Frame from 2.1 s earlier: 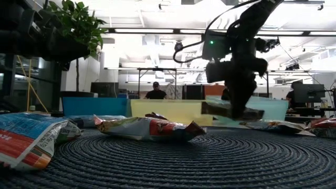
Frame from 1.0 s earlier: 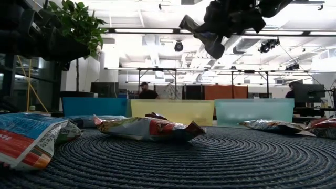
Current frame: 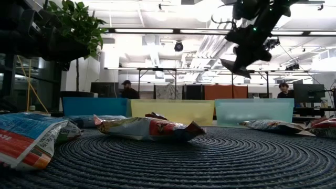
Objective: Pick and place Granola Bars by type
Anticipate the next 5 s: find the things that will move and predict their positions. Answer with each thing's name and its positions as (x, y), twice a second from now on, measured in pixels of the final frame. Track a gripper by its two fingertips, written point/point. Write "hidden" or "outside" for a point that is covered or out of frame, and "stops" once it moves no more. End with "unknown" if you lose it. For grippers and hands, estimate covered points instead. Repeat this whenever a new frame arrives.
dark-wrapped granola bar: (236, 69) (241, 75) (244, 80) (248, 94) (248, 105) (247, 112) (246, 117) stops
robot's right gripper: (234, 73)/(234, 73) (245, 78)/(246, 78) (247, 76)/(247, 76) (251, 100)/(251, 100) (250, 110)/(250, 110) (243, 111)/(243, 111) (247, 118)/(248, 117) (250, 118)/(252, 118) (248, 113)/(250, 113) (239, 92)/(243, 96) (220, 40)/(220, 42)

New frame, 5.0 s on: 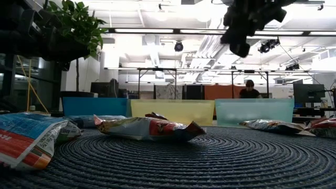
robot's right gripper: (220, 40)/(220, 42) (227, 41)/(226, 41) (236, 94)/(236, 94) (264, 109)/(264, 109) (287, 108)/(287, 108) (284, 106)/(284, 106) (281, 102)/(281, 102) (292, 101)/(292, 101) (235, 56)/(235, 56) (255, 36)/(255, 36) (272, 68)/(272, 68)

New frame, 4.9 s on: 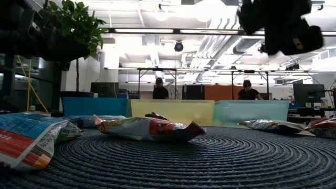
silvery white granola bar: (274, 127) (274, 127) (274, 127) (274, 127) (274, 127) (274, 127) (276, 127) (275, 125) (255, 100) (223, 60) (190, 20)
robot's right gripper: (269, 53)/(269, 53) (268, 95)/(269, 95) (251, 95)/(265, 100) (252, 113)/(270, 116) (257, 126)/(277, 127) (262, 134)/(282, 135) (265, 136)/(281, 136) (267, 130)/(275, 130) (260, 125)/(266, 126) (231, 85)/(235, 88) (184, 18)/(185, 23)

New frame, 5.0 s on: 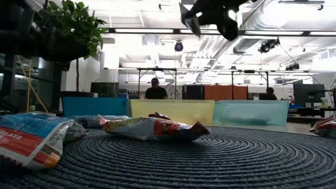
silvery white granola bar: (190, 20) (181, 8) (176, 3) (173, 5) (177, 38) (177, 92) (181, 99) (184, 104) (185, 112) (186, 117) (186, 117)
robot's right gripper: (184, 18)/(185, 23) (174, 1)/(175, 7) outside outside/(171, 2) (173, 38)/(176, 40) (172, 90)/(175, 90) (180, 99)/(183, 99) (180, 99)/(183, 100) (182, 100)/(189, 101) (175, 96)/(183, 98) (155, 66)/(160, 74)

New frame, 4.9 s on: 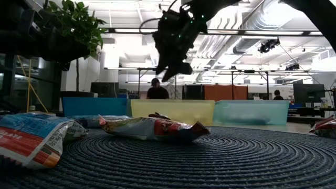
robot's right gripper: (157, 74)/(162, 79) (192, 50)/(193, 59) (239, 23)/(246, 30) (275, 7)/(291, 10) (320, 22)/outside outside outside outside outside outside outside

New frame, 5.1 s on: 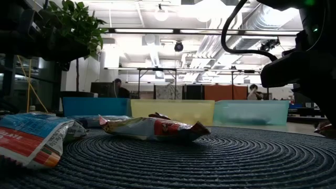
red granola bar: (328, 129) (327, 129) (331, 118) (294, 86) (247, 49) (200, 13) hidden hidden hidden hidden hidden
white and red granola bar: (154, 129) (158, 129) (171, 130) stops
blue and red chocolate chip bar: (32, 140) (36, 140) (57, 140) (61, 140) stops
robot's left gripper: (89, 54)/(87, 50) (89, 54)/(87, 50) (89, 53)/(87, 50) (90, 48)/(88, 44) (91, 38)/(89, 34) (108, 10)/(106, 5) outside outside outside outside outside
robot's right gripper: outside outside outside (333, 90)/outside (219, 25)/(221, 27) (188, 2)/(189, 4) outside outside stops

